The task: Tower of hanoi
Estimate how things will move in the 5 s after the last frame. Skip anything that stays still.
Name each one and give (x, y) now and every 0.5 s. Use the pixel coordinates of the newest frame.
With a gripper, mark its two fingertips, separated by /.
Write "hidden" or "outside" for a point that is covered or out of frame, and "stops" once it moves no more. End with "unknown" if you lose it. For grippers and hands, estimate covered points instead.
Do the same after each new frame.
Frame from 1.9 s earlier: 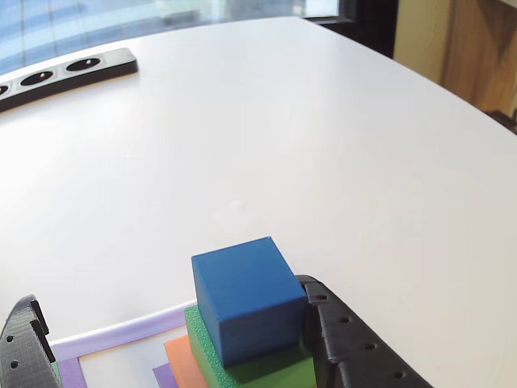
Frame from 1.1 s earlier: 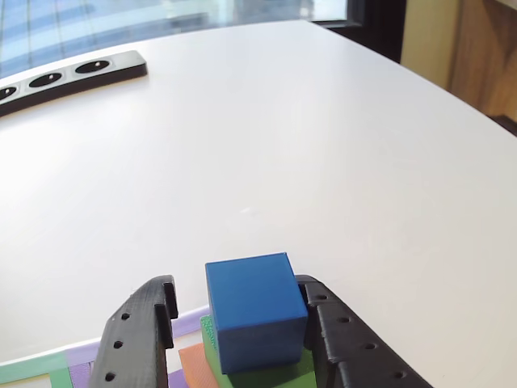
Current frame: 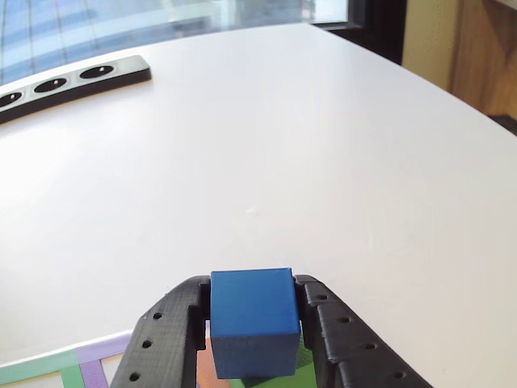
small blue cube: (254, 323) (254, 323) (254, 323) (254, 323) (254, 323) (254, 323) (254, 323) (254, 323) (254, 323) (254, 323) (257, 348)
green cube: (267, 369) (297, 385) (342, 273) (387, 183) (426, 158) (464, 187) (505, 234) hidden hidden hidden hidden
black gripper: (207, 279)/(296, 278) (207, 279)/(296, 278) (207, 279)/(296, 278) (207, 279)/(296, 278) (207, 279)/(296, 278) (207, 279)/(296, 278) (207, 279)/(296, 278) (207, 279)/(296, 278) (207, 279)/(296, 278) (207, 279)/(296, 278) (143, 279)/(295, 278)

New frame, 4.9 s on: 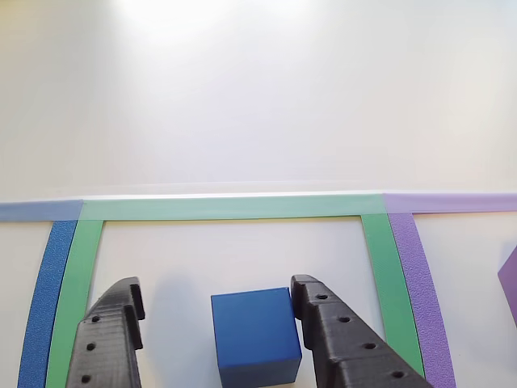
small blue cube: (256, 338) (260, 386) (157, 316) hidden hidden hidden hidden hidden hidden hidden hidden
green cube: hidden hidden (393, 262) (310, 257) (228, 252) (146, 247) (132, 323) (103, 338) (90, 331) (121, 332) (153, 333)
black gripper: (136, 280)/(295, 278) (173, 278)/(295, 278) (258, 282)/(295, 278) (174, 290)/(295, 278) (90, 298)/(295, 278) (6, 306)/(295, 278) (0, 319)/(295, 278) stops

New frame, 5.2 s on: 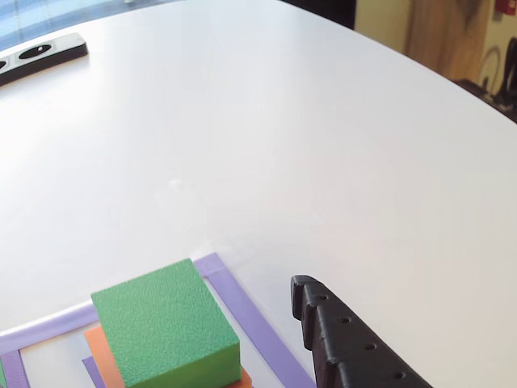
small blue cube: hidden hidden hidden hidden hidden hidden hidden (107, 343) (223, 182) (320, 173) (392, 298)
green cube: (166, 333) (193, 319) (220, 304) (232, 299) (238, 297) stops
black gripper: (0, 323)/(295, 278) (15, 312)/(296, 278) (31, 300)/(298, 278) (86, 285)/(298, 278) (146, 281)/(301, 278) (170, 279)/(302, 278) stops

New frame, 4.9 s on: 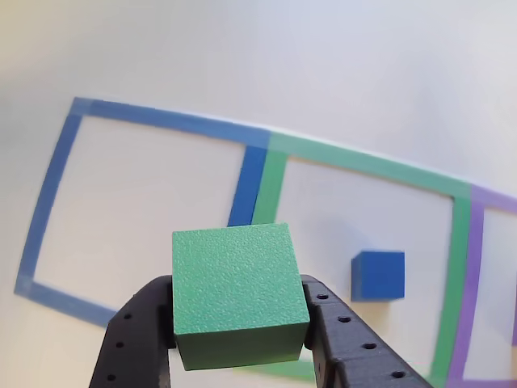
small blue cube: (378, 276) (447, 386) (489, 379) hidden hidden hidden hidden hidden hidden (186, 163) (116, 224)
green cube: (240, 296) (240, 296) (240, 296) (240, 296) (239, 295) (235, 303) (208, 332) (149, 374) (95, 253) (38, 196) hidden
black gripper: (170, 278)/(302, 278) (170, 278)/(302, 278) (170, 278)/(302, 278) (170, 278)/(302, 278) (170, 278)/(302, 278) (133, 282)/(299, 278) (123, 285)/(295, 278) (233, 280)/(295, 278) (249, 281)/(295, 278) (216, 281)/(295, 278) (112, 283)/(295, 278)

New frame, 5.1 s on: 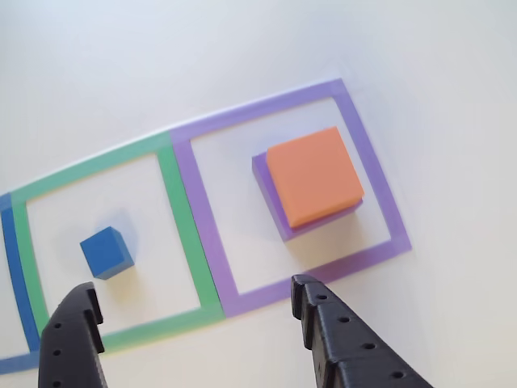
small blue cube: (107, 253) (148, 313) (142, 315) (123, 297) (141, 277) (176, 307) (195, 314) (213, 316) (233, 294) (242, 289) (247, 289)
black gripper: (91, 285)/(295, 278) (35, 298)/(295, 278) (28, 299)/(295, 278) (28, 299)/(295, 278) (28, 299)/(295, 278) (31, 298)/(295, 278) (67, 290)/(295, 278) (100, 283)/(295, 278) (122, 281)/(295, 278) (149, 280)/(296, 278) (178, 279)/(296, 278)

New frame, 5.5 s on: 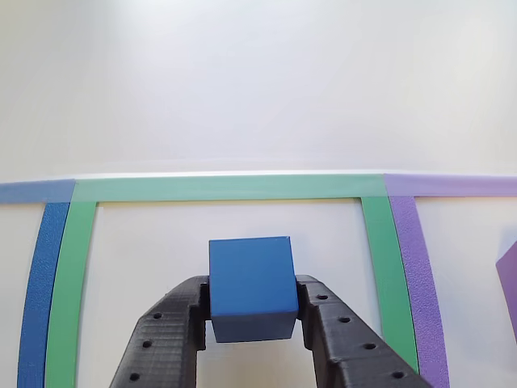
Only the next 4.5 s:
green cube: hidden (11, 361) (60, 250) (100, 167) (108, 221) (116, 275) (142, 298) (172, 266) (215, 272) (246, 331)

